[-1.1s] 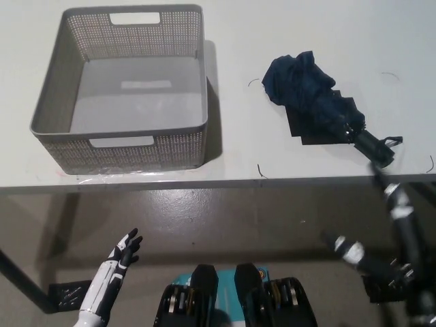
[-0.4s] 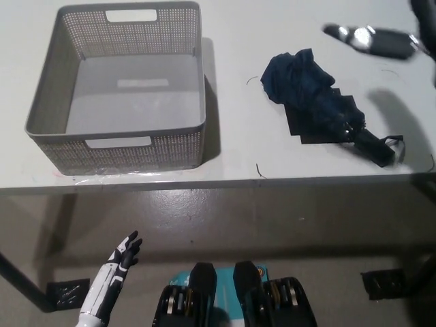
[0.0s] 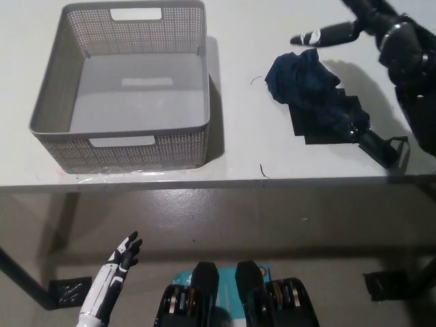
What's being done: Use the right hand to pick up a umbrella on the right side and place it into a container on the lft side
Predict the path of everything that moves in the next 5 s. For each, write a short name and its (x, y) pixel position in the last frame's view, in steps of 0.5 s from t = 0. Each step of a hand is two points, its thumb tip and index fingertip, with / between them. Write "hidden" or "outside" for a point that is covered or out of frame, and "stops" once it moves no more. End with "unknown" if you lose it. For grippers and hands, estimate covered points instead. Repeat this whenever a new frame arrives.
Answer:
navy folded umbrella: (323, 106) (323, 106) (325, 107) (321, 106) (317, 91) hidden hidden (135, 104) (115, 106) stops
left robot hand: (132, 248)/(136, 232) (134, 245)/(138, 229) (135, 243)/(140, 228) (137, 238)/(142, 223) (137, 241)/(142, 226) (139, 244)/(144, 229) (144, 249)/(151, 234) (155, 250)/(161, 235) (162, 252)/(170, 238) (162, 256)/(170, 242) (161, 258)/(169, 245)
right robot hand: (292, 41)/(317, 0) (309, 98)/(328, 52) (316, 136)/(332, 99) (315, 132)/(327, 100) (303, 93)/(312, 58) (220, 8)/(227, 0) (116, 19)/(111, 0) (142, 82)/(150, 25) (188, 78)/(207, 15) (226, 105)/(262, 42) (269, 162)/(320, 106)

